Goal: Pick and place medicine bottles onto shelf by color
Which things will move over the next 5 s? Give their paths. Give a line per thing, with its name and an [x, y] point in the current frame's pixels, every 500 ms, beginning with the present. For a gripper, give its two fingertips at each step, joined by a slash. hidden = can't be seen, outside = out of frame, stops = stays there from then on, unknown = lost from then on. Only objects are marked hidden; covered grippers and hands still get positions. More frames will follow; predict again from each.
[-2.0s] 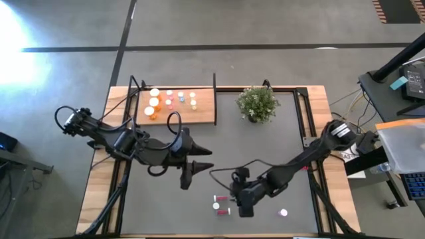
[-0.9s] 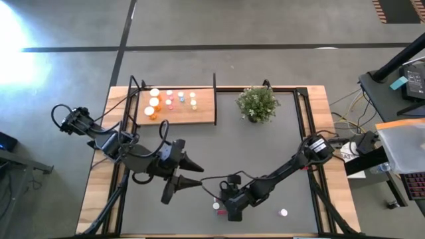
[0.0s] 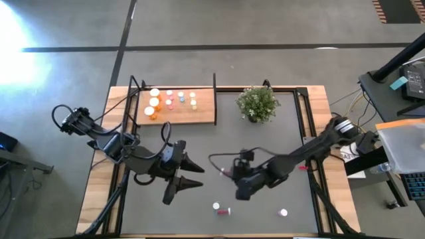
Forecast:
dark red bottle with white cap: [226, 173] [234, 156] [227, 150] [222, 146] [222, 145] [222, 145] [222, 145] [222, 145] hidden hidden hidden
robot's left gripper: [205, 172]/[204, 184] [210, 163]/[212, 173] [216, 142]/[218, 158] [218, 137]/[220, 154] [222, 138]/[224, 152] [222, 141]/[223, 148] [222, 142]/[223, 148] [222, 138]/[223, 144] [205, 116]/[208, 120] [183, 111]/[186, 114] [181, 105]/[184, 107]
robot's right gripper: [229, 177]/[230, 172] [237, 159]/[238, 154] [231, 155]/[232, 149] [227, 147]/[228, 141] [226, 147]/[227, 141] [226, 147]/[227, 141] [226, 147]/[228, 140] [230, 149]/[233, 135] [254, 138]/[258, 127] stops

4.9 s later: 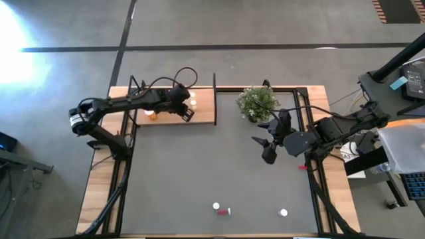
robot's left gripper: [181, 105]/[185, 107] [180, 104]/[183, 106] [181, 105]/[184, 107] [179, 104]/[184, 107] [179, 99]/[185, 103] [178, 97]/[185, 101] [186, 104]/[193, 108] [193, 115]/[200, 119] [209, 137]/[214, 142] [216, 140]/[221, 146] [217, 140]/[222, 146]
robot's right gripper: [254, 136]/[258, 126] [254, 132]/[259, 122] [254, 132]/[259, 122] [254, 133]/[259, 122] [254, 133]/[259, 122] [254, 133]/[259, 122] [257, 138]/[262, 129] [260, 153]/[264, 145] [275, 188]/[278, 179] [289, 217]/[296, 209] [292, 233]/[299, 225]

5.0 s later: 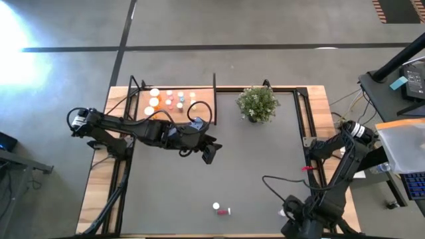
robot's left gripper: [217, 140]/[222, 146] [217, 140]/[222, 146] [217, 140]/[222, 146] [217, 141]/[222, 147] [217, 141]/[222, 147] [217, 141]/[222, 147] [216, 141]/[221, 147] [213, 138]/[217, 144] [206, 135]/[209, 142] [200, 132]/[203, 139] [200, 131]/[203, 139]
robot's right gripper: [292, 233]/[299, 225] [285, 225]/[291, 217] [281, 222]/[287, 213] [281, 220]/[287, 211] [283, 220]/[288, 212] [284, 219]/[287, 214] [280, 212]/[283, 207] [265, 186]/[267, 181] [231, 161]/[233, 156] [218, 149]/[220, 144] [210, 147]/[212, 142]

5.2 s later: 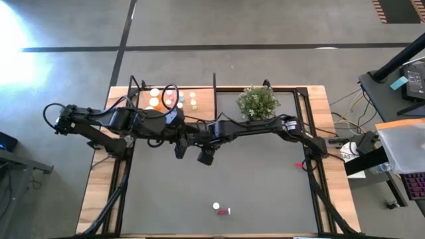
robot's left gripper: [200, 131]/[203, 139] [200, 131]/[203, 139] [200, 132]/[203, 139] [200, 132]/[203, 139] [199, 131]/[202, 139] [197, 131]/[200, 139] [200, 135]/[202, 143] [209, 138]/[210, 146] [210, 137]/[213, 145] [209, 133]/[212, 140] [209, 134]/[212, 141]
robot's right gripper: [206, 147]/[208, 142] [206, 143]/[209, 138] [207, 140]/[210, 136] [206, 141]/[209, 135] [207, 140]/[211, 131] [223, 138]/[226, 128] [241, 140]/[247, 131] [254, 145]/[261, 137] stops

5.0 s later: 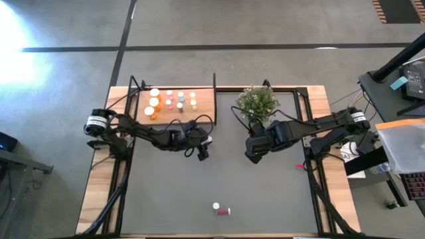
robot's left gripper: [209, 134]/[212, 141] [209, 136]/[211, 141] [209, 137]/[211, 142] [198, 127]/[200, 131] [179, 112]/[183, 115] [172, 114]/[176, 116] [168, 111]/[172, 113] [166, 112]/[170, 114] [166, 112]/[170, 114] [165, 113]/[173, 116] [169, 108]/[176, 111]

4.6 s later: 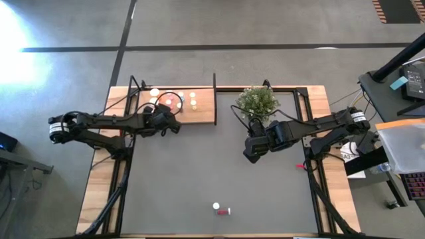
robot's left gripper: [166, 113]/[173, 116] [169, 107]/[176, 110] [178, 108]/[184, 112] [195, 120]/[198, 126] [204, 143]/[204, 152] [212, 173]/[211, 183] [220, 194]/[218, 205] [218, 199]/[216, 210] stops
robot's right gripper: [251, 145]/[258, 138] [251, 145]/[258, 138] [247, 150]/[253, 142] [241, 165]/[244, 155] [238, 184]/[238, 173] [243, 201]/[244, 190] [246, 214]/[247, 203] stops

